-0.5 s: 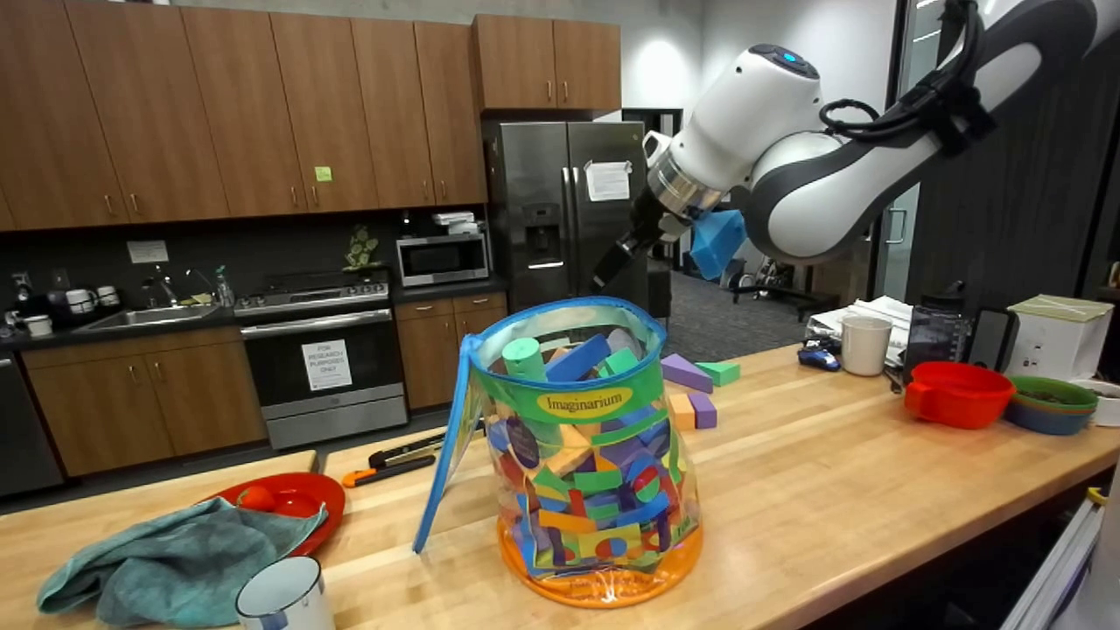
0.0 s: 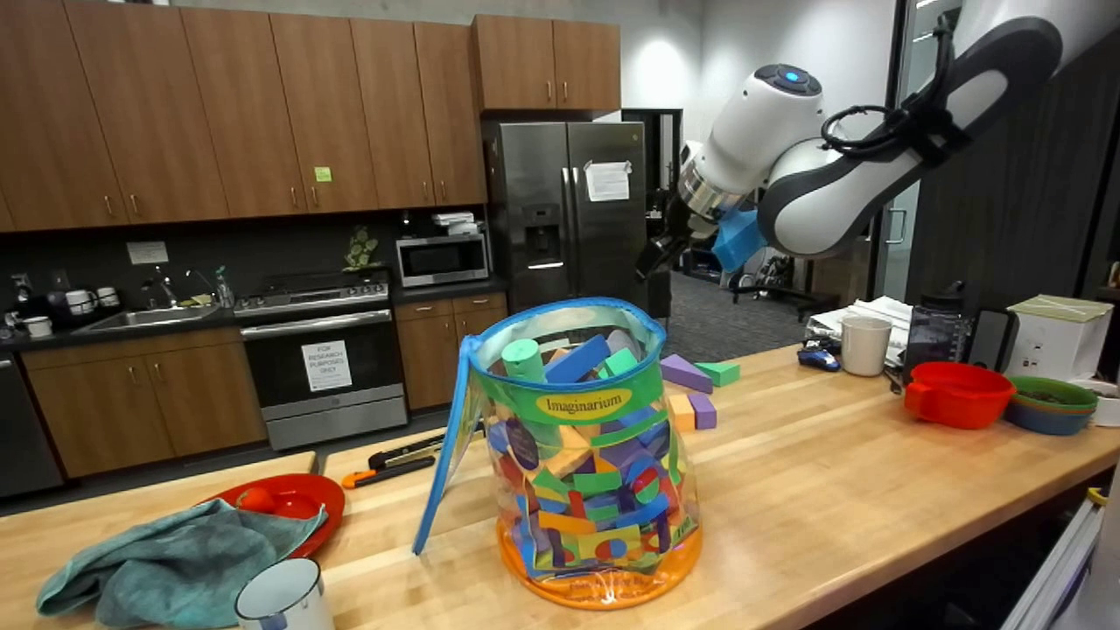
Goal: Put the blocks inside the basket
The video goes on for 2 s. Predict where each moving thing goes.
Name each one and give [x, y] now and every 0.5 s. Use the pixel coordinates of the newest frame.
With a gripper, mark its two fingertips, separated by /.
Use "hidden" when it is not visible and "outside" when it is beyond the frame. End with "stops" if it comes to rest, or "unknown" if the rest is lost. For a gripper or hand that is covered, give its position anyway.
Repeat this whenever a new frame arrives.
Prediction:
black robot gripper: [642, 282]/[635, 275] [696, 316]/[681, 306] [695, 336]/[679, 324] [695, 350]/[680, 339] [695, 362]/[681, 352]

